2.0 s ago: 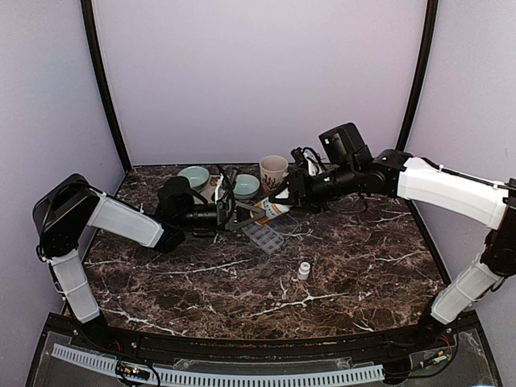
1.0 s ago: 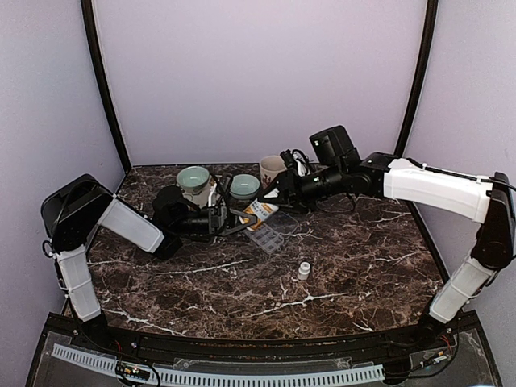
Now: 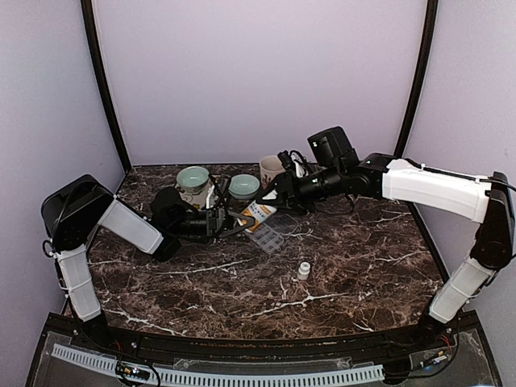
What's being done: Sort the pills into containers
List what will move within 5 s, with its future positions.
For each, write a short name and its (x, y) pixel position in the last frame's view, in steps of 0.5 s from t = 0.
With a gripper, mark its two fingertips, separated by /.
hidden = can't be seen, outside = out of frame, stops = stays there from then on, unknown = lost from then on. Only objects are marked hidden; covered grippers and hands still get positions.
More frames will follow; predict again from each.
white pill bottle with orange label: (259, 211) (257, 211) (256, 212) (254, 214) (251, 213) (250, 212) (248, 210) (245, 206) stops
robot's left gripper: (255, 221)/(252, 221) (254, 221)/(252, 221) (253, 218)/(249, 217) (252, 213)/(247, 212) (252, 214)/(247, 213) (251, 214)/(247, 214) (249, 211)/(245, 211) (245, 210)/(242, 209) stops
robot's right gripper: (259, 201)/(270, 207) (258, 201)/(270, 207) (256, 201)/(267, 208) (254, 202)/(264, 211) (252, 199)/(261, 208) (252, 198)/(260, 209) (251, 197)/(262, 206) (258, 198)/(274, 205) (264, 187)/(282, 190) (264, 194)/(281, 194) (264, 198)/(282, 198)

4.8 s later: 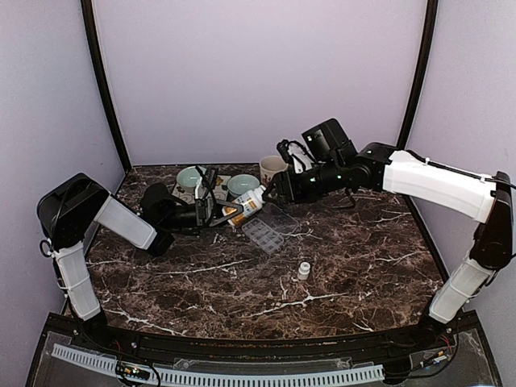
white pill bottle with orange label: (245, 206) (244, 205) (244, 205) (244, 206) (244, 207) (243, 208) (243, 208) (242, 209) (242, 211) (241, 216) (238, 215)
robot's left gripper: (245, 210)/(242, 209) (244, 210)/(241, 208) (244, 211)/(240, 210) (243, 212)/(240, 211) (243, 211)/(239, 210) (243, 212)/(238, 211) (242, 213)/(237, 212) (242, 213)/(237, 212) (242, 215)/(237, 214) (240, 221)/(237, 221) (235, 216)/(234, 218)
robot's right gripper: (263, 197)/(281, 197) (265, 199)/(283, 198) (267, 196)/(285, 195) (268, 194)/(286, 193) (271, 193)/(288, 192) (271, 188)/(287, 188) (267, 187)/(283, 187) (265, 187)/(281, 188) (260, 189)/(275, 189) (260, 189)/(276, 188) (259, 193)/(275, 192)

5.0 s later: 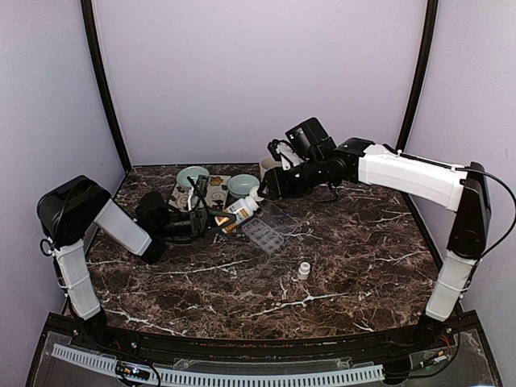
white pill bottle with orange label: (238, 214) (236, 220) (236, 221) (236, 222) (236, 223) stops
robot's left gripper: (235, 216)/(234, 218) (234, 223)/(234, 224) (233, 226)/(236, 228) (232, 225)/(236, 227) (232, 226)/(236, 228) stops
robot's right gripper: (259, 193)/(275, 192) (258, 194)/(273, 193) (256, 195)/(271, 194) (263, 204)/(277, 202) (260, 204)/(273, 202) (259, 208)/(272, 206) (258, 211)/(272, 209) (259, 218)/(272, 216) stops

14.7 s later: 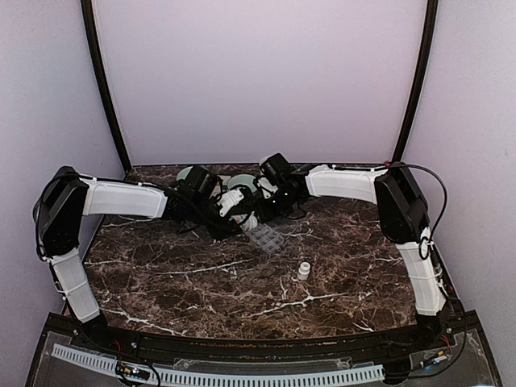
white pill bottle with orange label: (244, 220) (244, 219) (244, 218) (243, 219) (243, 218) (243, 216) (241, 210) (240, 202) (239, 195) stops
robot's left gripper: (233, 219)/(240, 232) (231, 219)/(239, 231) (233, 217)/(241, 229) (232, 220)/(241, 231) (231, 221)/(240, 232) (230, 217)/(240, 228) (228, 212)/(239, 222) (231, 204)/(241, 213) (229, 197)/(237, 204) (234, 198)/(237, 203) (234, 198)/(234, 200)
robot's right gripper: (256, 220)/(268, 217) (256, 220)/(268, 217) (256, 221)/(268, 218) (258, 221)/(269, 218) (258, 218)/(270, 215) (259, 214)/(271, 212) (265, 203)/(277, 201) (273, 193)/(288, 194) (277, 181)/(290, 186) (276, 176)/(285, 185) (277, 170)/(282, 182)

